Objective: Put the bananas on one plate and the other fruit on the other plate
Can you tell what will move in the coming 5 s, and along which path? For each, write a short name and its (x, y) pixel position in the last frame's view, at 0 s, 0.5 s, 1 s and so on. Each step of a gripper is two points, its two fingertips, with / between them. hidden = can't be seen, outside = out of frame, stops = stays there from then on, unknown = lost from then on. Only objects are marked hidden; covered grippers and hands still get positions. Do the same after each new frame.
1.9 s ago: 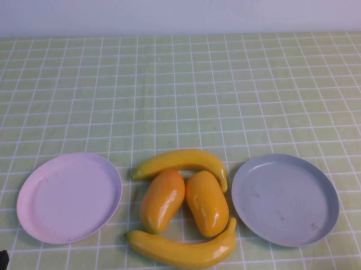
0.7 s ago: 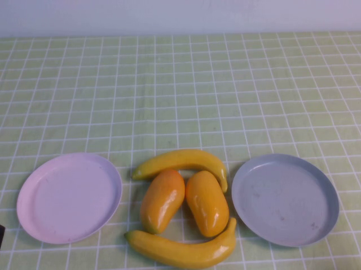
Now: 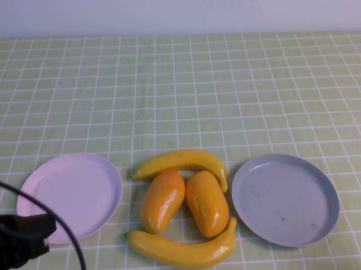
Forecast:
orange mango with green tip: (162, 201) (162, 201) (162, 201) (162, 201) (161, 201) (160, 201) (116, 186) (61, 183) (46, 201) (52, 201) (54, 198)
robot's left gripper: (48, 224)/(48, 224) (115, 201)/(115, 201) (163, 190)/(171, 196) (153, 184)/(186, 206) (148, 185)/(180, 205) (150, 195)/(179, 212) (142, 177)/(170, 192) (41, 186)/(74, 195) (31, 192)/(69, 203) (76, 170)/(115, 182) (188, 190)/(227, 201)

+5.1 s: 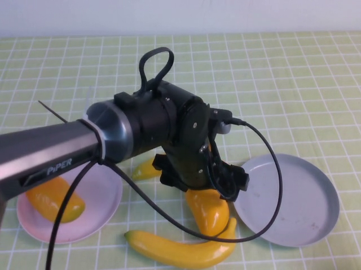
orange mango with green tip: (54, 198) (58, 200) (58, 200) (58, 199) (58, 197) (56, 197) (52, 202) (47, 202) (35, 204) stops
yellow-orange mango: (207, 203) (200, 205) (191, 208) (164, 199) (130, 185) (101, 175) (94, 183) (93, 191) (100, 193) stops
robot's left gripper: (191, 189)/(230, 200) (187, 195)/(224, 206) (186, 197)/(214, 210) (127, 164)/(156, 174) (90, 151)/(121, 155) (87, 171)/(118, 174) (85, 175)/(115, 182) (78, 171)/(113, 182) (90, 135)/(92, 135) (52, 186)/(52, 186) (40, 180)/(41, 180)

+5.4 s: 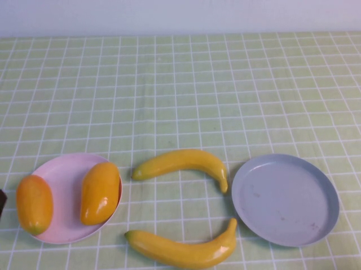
yellow banana: (183, 250) (183, 250) (183, 250) (183, 250) (183, 250) (183, 250) (183, 250) (183, 248) (183, 246) (183, 243) (234, 190)
robot's left gripper: outside/(0, 194) outside outside stops
robot's right gripper: outside outside outside outside outside outside outside (277, 219)/(277, 218) (198, 269)/(192, 237) (190, 264)/(186, 239) (182, 197)/(194, 182)

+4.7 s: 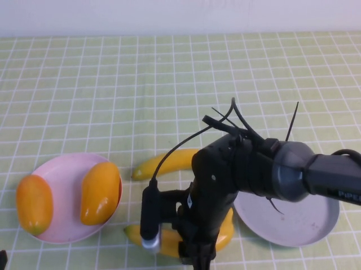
yellow banana: (182, 240) (268, 156) (320, 191) (308, 196) (298, 200) stops
yellow banana: (183, 164) (183, 164) (183, 164) (183, 164) (183, 164) (183, 163) (186, 155) (207, 134) (240, 171) (261, 193) (262, 195)
robot's right gripper: (188, 261)/(188, 241) (244, 163)/(264, 156) (299, 190)/(320, 190) (279, 197)/(312, 196) (237, 157)/(258, 139) (193, 169)/(195, 147) (186, 169)/(188, 152) (215, 136)/(233, 132) (251, 199)/(270, 197) (260, 201)/(287, 196) (263, 167)/(279, 163)

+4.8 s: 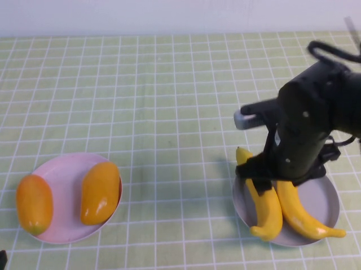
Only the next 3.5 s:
robot's right gripper: (263, 190)/(292, 183) (293, 173)/(293, 173) (341, 228)/(341, 228) (360, 198)/(360, 197) outside outside outside outside

